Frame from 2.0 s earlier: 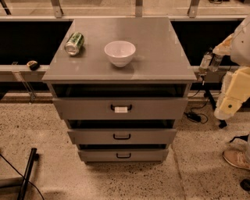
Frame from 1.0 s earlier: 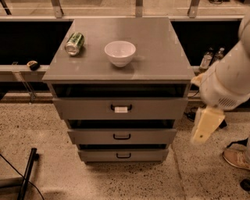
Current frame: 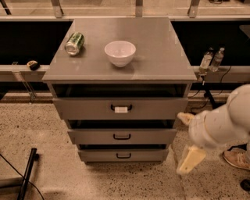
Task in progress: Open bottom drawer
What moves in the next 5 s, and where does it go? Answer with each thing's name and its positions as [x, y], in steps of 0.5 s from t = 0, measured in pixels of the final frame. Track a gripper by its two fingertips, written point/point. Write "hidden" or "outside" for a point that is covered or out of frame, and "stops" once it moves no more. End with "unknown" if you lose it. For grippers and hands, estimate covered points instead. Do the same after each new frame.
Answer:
white gripper with yellow fingers: [178, 115]/[179, 173] [176, 136]/[176, 189] [175, 145]/[176, 196] [169, 146]/[168, 194] [160, 153]/[160, 198] [158, 155]/[158, 198] [155, 156]/[155, 196] [151, 157]/[152, 195] [150, 155]/[152, 192] [148, 152]/[150, 187] [146, 149]/[148, 182]

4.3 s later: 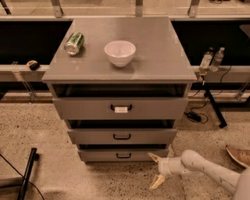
grey drawer with black handle: [123, 154] [123, 154] [123, 154] [123, 154] [123, 154] [123, 154] [123, 155] [123, 156] [123, 158] [123, 160] [123, 163]
white gripper with yellow fingers: [148, 153]/[151, 189] [147, 150]/[149, 184] [145, 147]/[147, 178] [143, 145]/[145, 174] [142, 145]/[143, 172] [142, 147]/[142, 169] [141, 150]/[142, 168] [142, 152]/[143, 171] [143, 154]/[144, 177] [144, 157]/[147, 184] [145, 161]/[149, 191]

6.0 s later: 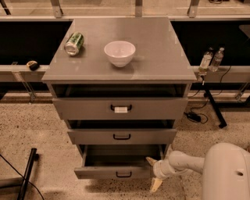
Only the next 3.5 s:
grey drawer with black handle: [123, 163] [123, 163] [123, 165] [123, 169] [123, 174] stops
white gripper with yellow fingers: [146, 158]/[152, 192] [145, 164]/[150, 191] [144, 169]/[148, 190] [143, 177]/[147, 192] [145, 190]/[150, 198] [145, 191]/[151, 198] [145, 187]/[151, 198] [145, 182]/[151, 198]

